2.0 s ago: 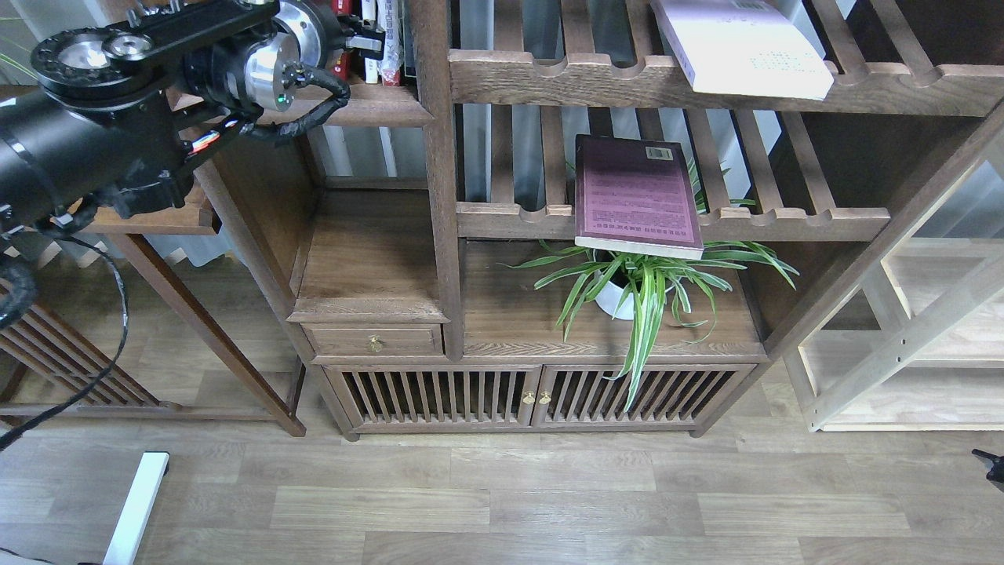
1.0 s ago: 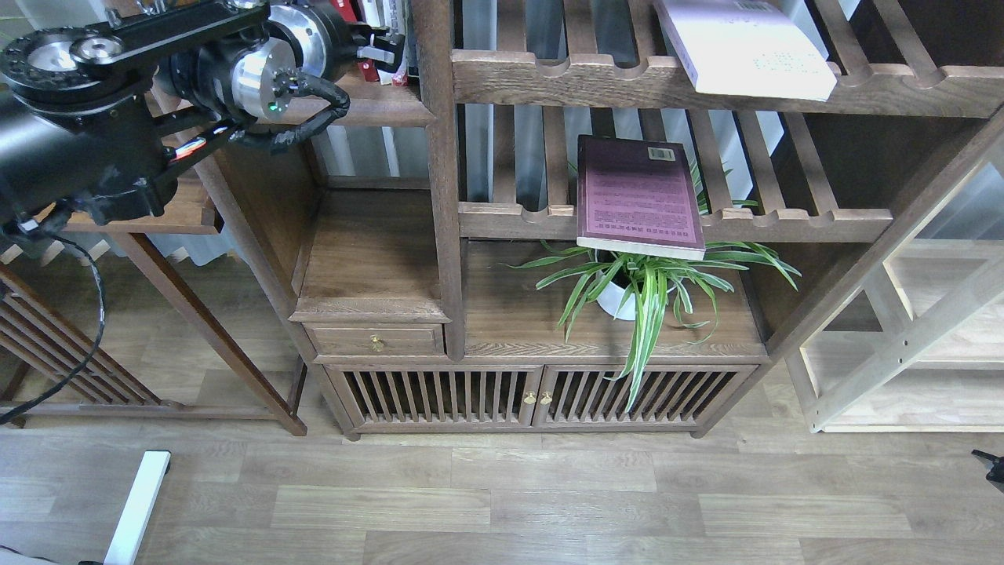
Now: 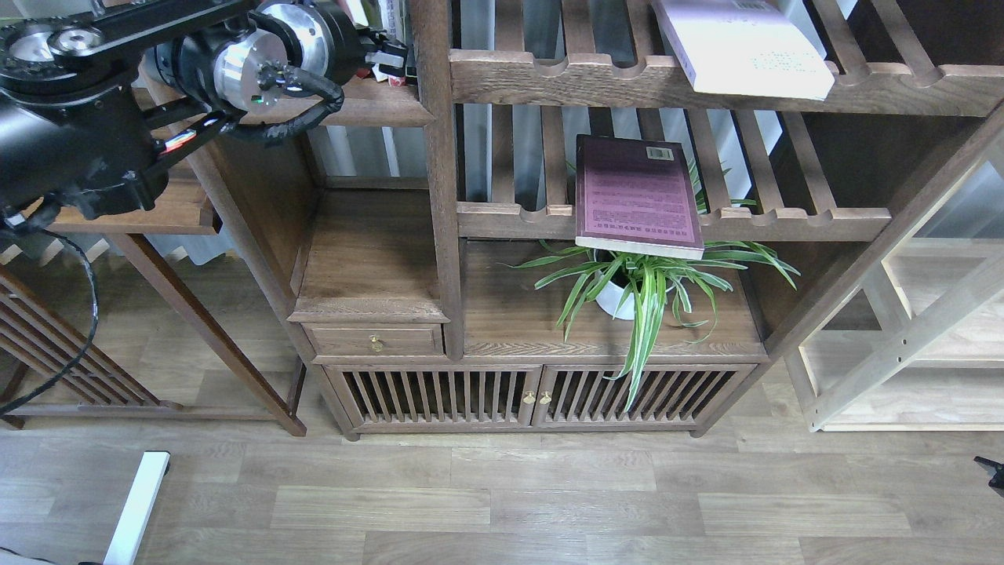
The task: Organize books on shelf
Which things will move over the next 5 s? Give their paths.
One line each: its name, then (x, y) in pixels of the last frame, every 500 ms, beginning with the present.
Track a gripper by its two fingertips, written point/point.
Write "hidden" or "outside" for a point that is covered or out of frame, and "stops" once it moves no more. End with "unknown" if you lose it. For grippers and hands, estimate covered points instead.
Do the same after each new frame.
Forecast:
red book: (314, 41) (259, 46) stops
yellow-green book: (359, 28) (306, 24) stops
robot's left gripper: (377, 50)/(377, 50) (367, 56)/(367, 56) (344, 147)/(343, 150) (321, 320)/(302, 356) (280, 454)/(251, 508) (264, 529)/outside (278, 549)/outside (284, 544)/outside stops
robot's right gripper: (994, 392)/outside (996, 395)/outside outside outside outside outside (986, 114)/outside (859, 62)/(914, 61) (768, 76)/(819, 66) (751, 44)/(791, 36) (755, 30)/(767, 28)

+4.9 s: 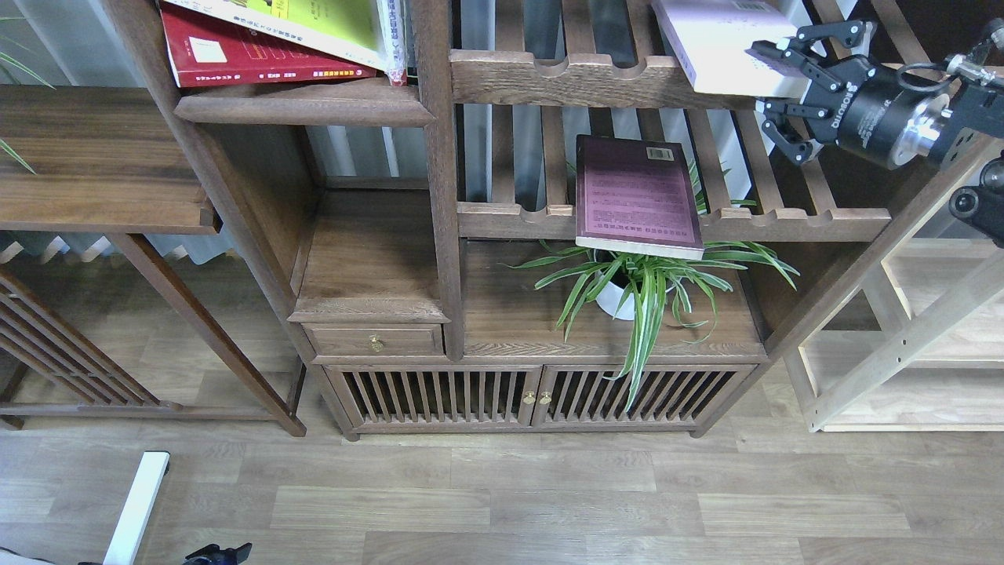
pale lavender book: (737, 46) (740, 35) (847, 14) (917, 20) (975, 13) hidden (976, 276) (870, 353) (727, 385) (681, 392) (635, 381)
robot's left gripper: (281, 540)/outside (280, 540)/outside (282, 538)/outside (283, 537)/outside (285, 524)/outside (291, 515)/outside (310, 459)/(287, 513) (352, 360)/(331, 409) (427, 323)/(403, 369) (527, 344)/(495, 389) (544, 344)/(504, 385)
robot's right gripper: (750, 33)/(769, 29) (790, 18)/(790, 18) outside outside outside outside outside (935, 316)/(935, 317) (764, 351)/(764, 351) (707, 361)/(707, 361) (673, 345)/(673, 345)

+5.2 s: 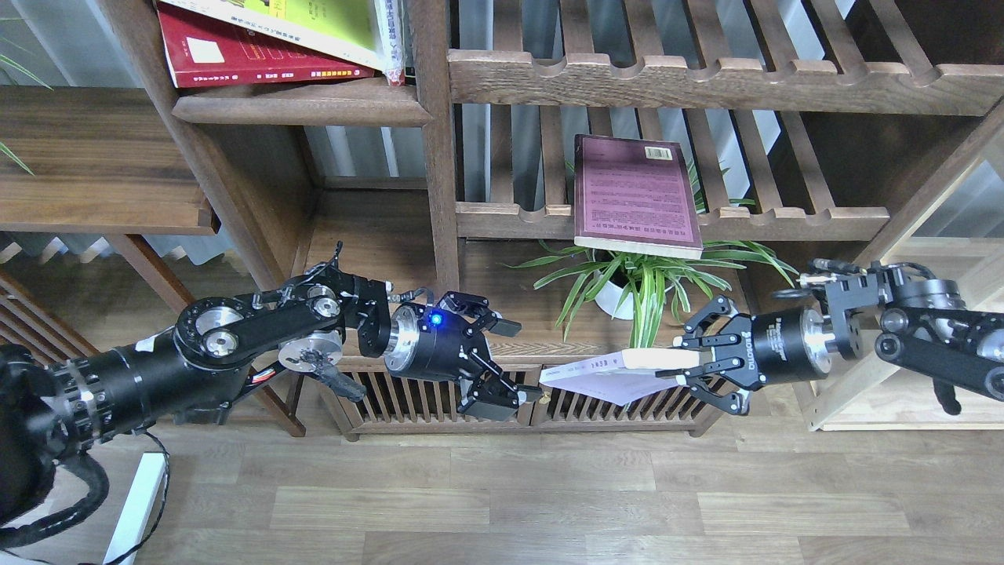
pale lavender book: (618, 374) (595, 378) (580, 359) (572, 346) (570, 340) (582, 337) (616, 332) (590, 311) (529, 247) (431, 162) (326, 98)
robot's left gripper: (546, 345)/(503, 382) (555, 349)/(509, 381) (564, 350)/(517, 380) (546, 339)/(521, 356) (537, 348)/(537, 348) (542, 349)/(542, 349) (562, 362)/(562, 362) (539, 341)/(539, 341) (469, 262)/(469, 262) (373, 181)/(373, 181) (230, 84)/(230, 84)
robot's right gripper: (655, 337)/(655, 337) (629, 338)/(629, 338) (606, 307)/(606, 307) (591, 304)/(592, 305) (589, 304)/(590, 304) (587, 284)/(620, 301) (699, 254)/(731, 282) (809, 210)/(835, 252) (884, 243)/(915, 287) (903, 281)/(937, 326) (909, 293)/(945, 337)

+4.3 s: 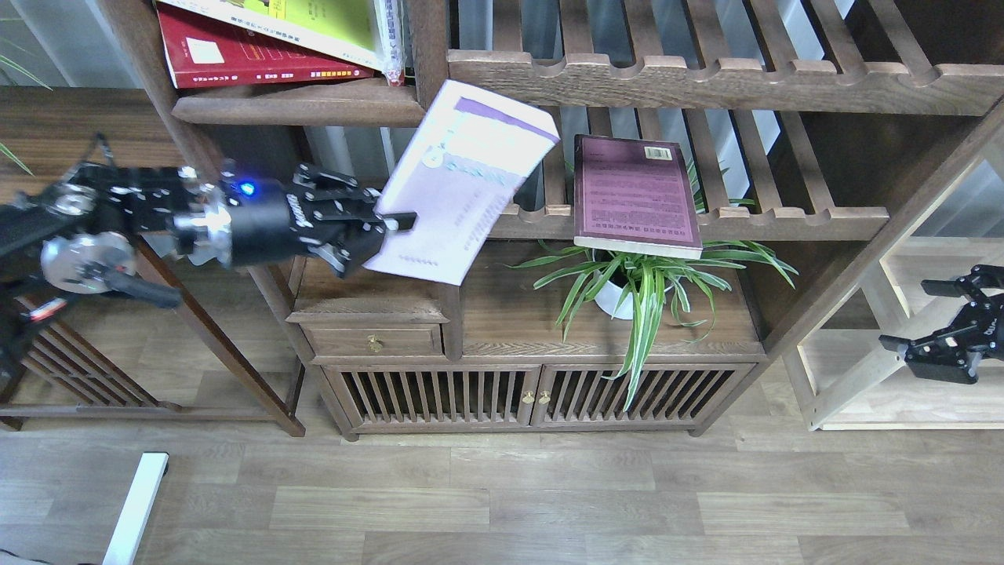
yellow-green book: (303, 24) (303, 24) (303, 24) (303, 24) (303, 24) (303, 24) (303, 24) (298, 24) (290, 25) stops
pale lavender book: (463, 182) (358, 118) (253, 54) (206, 11) hidden hidden (337, 8) (342, 16) (345, 19) (349, 22) (354, 23)
robot's left gripper: (400, 205)/(400, 205) (282, 113)/(282, 113) (152, 6)/(152, 6) outside outside outside outside outside outside outside/(346, 36) outside/(347, 51)
robot's right gripper: (902, 271)/(935, 316) (908, 289)/(944, 334) (908, 292)/(944, 336) (911, 291)/(947, 335) (909, 284)/(944, 329) stops

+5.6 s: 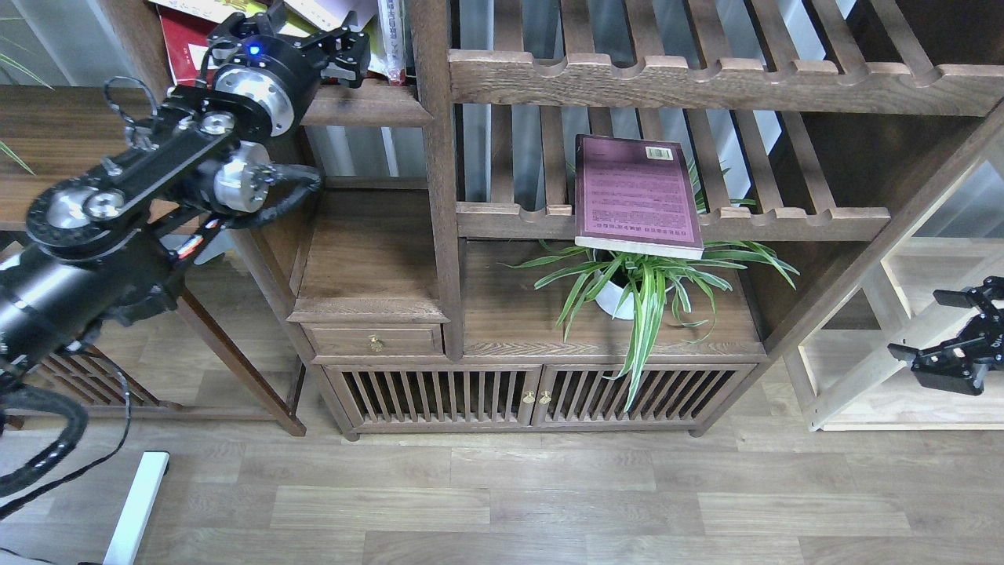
robot's left gripper: outside/(321, 52) outside/(322, 59) (289, 42)/(287, 109) (310, 245)/(297, 298) (295, 391)/(278, 439) (282, 379)/(267, 427) (270, 384)/(253, 431) (263, 388)/(246, 436) (260, 387)/(243, 435) stops
robot's right gripper: (914, 277)/(947, 323) (913, 277)/(947, 323) (914, 278)/(947, 323) (910, 275)/(943, 321) (802, 242)/(837, 271) (714, 290)/(756, 296) (690, 240)/(731, 245) (656, 226)/(697, 227) (648, 210)/(671, 208) (648, 210)/(648, 210) (673, 192)/(673, 192)

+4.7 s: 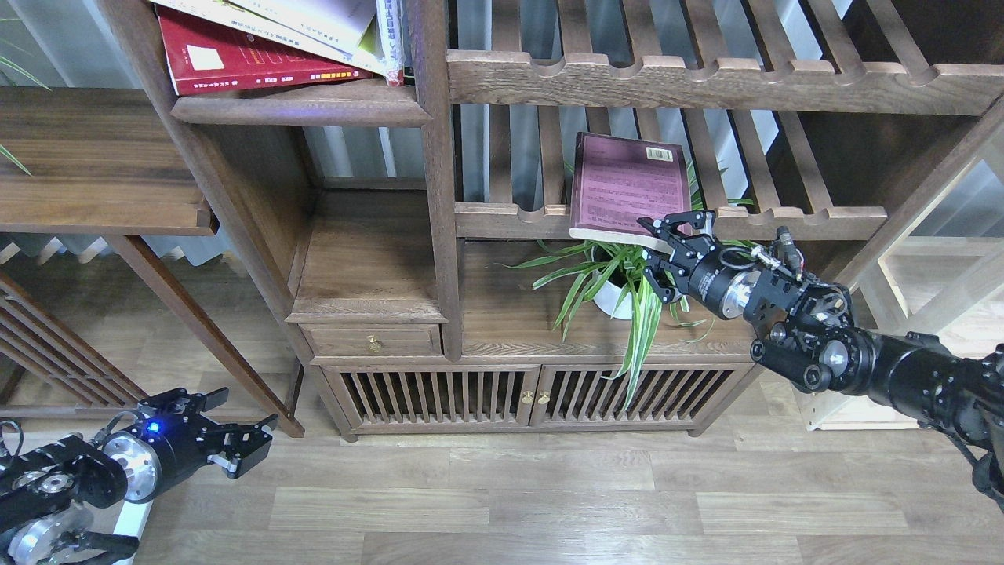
dark purple book: (632, 191) (663, 186) (694, 181) (730, 176) (786, 187) (832, 199) (876, 214) (906, 225) (900, 233) (905, 268) (907, 340)
robot's left gripper: (257, 386)/(240, 434) (248, 383)/(232, 430) (242, 381)/(226, 428) (240, 383)/(223, 430) (238, 380)/(222, 427) (243, 370)/(228, 416) (238, 364)/(223, 410) (236, 362)/(221, 408) (236, 358)/(221, 404) (239, 358)/(224, 404) (254, 350)/(240, 396)
robot's right gripper: (648, 208)/(648, 208) (693, 201)/(693, 201) (753, 199)/(753, 199) (809, 194)/(809, 194) (865, 222)/(865, 222) (926, 221)/(926, 221) (977, 237)/(977, 237) outside (992, 253)/(992, 253) outside outside

